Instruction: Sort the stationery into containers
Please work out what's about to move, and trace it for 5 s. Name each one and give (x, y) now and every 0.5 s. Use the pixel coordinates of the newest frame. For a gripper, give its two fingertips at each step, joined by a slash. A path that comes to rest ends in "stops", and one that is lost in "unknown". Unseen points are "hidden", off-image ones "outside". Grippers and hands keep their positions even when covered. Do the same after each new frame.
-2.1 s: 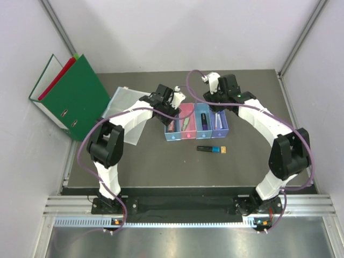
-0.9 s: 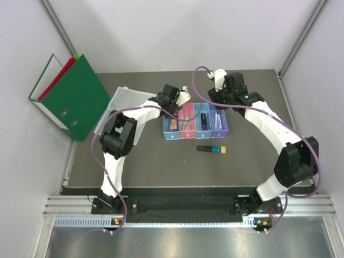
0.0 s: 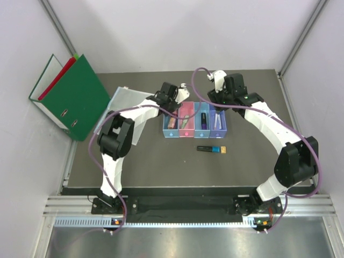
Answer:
black highlighter with blue cap: (209, 149) (209, 149) (209, 149) (209, 150) (208, 150) (205, 148) hidden (198, 110) (202, 115) (197, 120) (197, 120)
robot's left gripper: (161, 101)/(168, 110) (152, 87)/(163, 98) (135, 99)/(150, 114) (132, 101)/(146, 117) (131, 99)/(145, 116) (130, 96)/(144, 113) (128, 96)/(142, 113) (127, 95)/(141, 113) (130, 95)/(144, 112) (132, 95)/(146, 112) (129, 94)/(144, 111)
robot's right gripper: (215, 106)/(225, 100) (217, 121)/(223, 110) (218, 158)/(217, 144) (213, 157)/(212, 145) (210, 150)/(210, 149) (206, 147)/(207, 144) (200, 111)/(202, 109) (196, 112)/(199, 112) (202, 117)/(204, 116) (199, 115)/(206, 113) (212, 116)/(220, 111)

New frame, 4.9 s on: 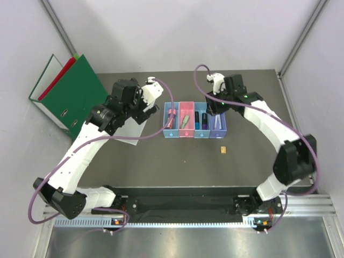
small tan eraser: (223, 150) (223, 150) (223, 150) (223, 150) (224, 150) (223, 151) (223, 152) (221, 145) (218, 136) (200, 116) (189, 118)
robot's left gripper: (131, 94)/(145, 111) (127, 95)/(141, 112) (124, 89)/(139, 107) (123, 88)/(139, 106) (124, 87)/(139, 106) (124, 87)/(139, 105) (124, 87)/(139, 105) (124, 87)/(139, 105) (125, 88)/(140, 106) (125, 91)/(139, 110) (124, 91)/(139, 110)
robot's right gripper: (207, 111)/(215, 107) (219, 145)/(228, 138) (219, 152)/(229, 145) (221, 150)/(228, 146) (221, 150)/(227, 146) (220, 150)/(224, 148) (221, 150)/(223, 149) (221, 149)/(222, 148) (217, 136)/(218, 135) (198, 112)/(199, 111) (185, 116)/(187, 115)

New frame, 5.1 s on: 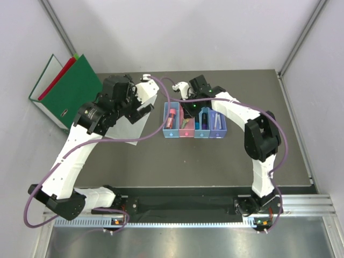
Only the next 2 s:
small tan eraser: (187, 119) (187, 123) (187, 126) stops
robot's left gripper: (124, 91)/(139, 110) (125, 93)/(139, 111) (120, 93)/(137, 110) (112, 106)/(132, 120) (113, 109)/(133, 121)
robot's right gripper: (185, 117)/(186, 116) (182, 120)/(187, 115) (195, 97)/(210, 81) (239, 114)/(262, 98) (240, 123)/(262, 108)

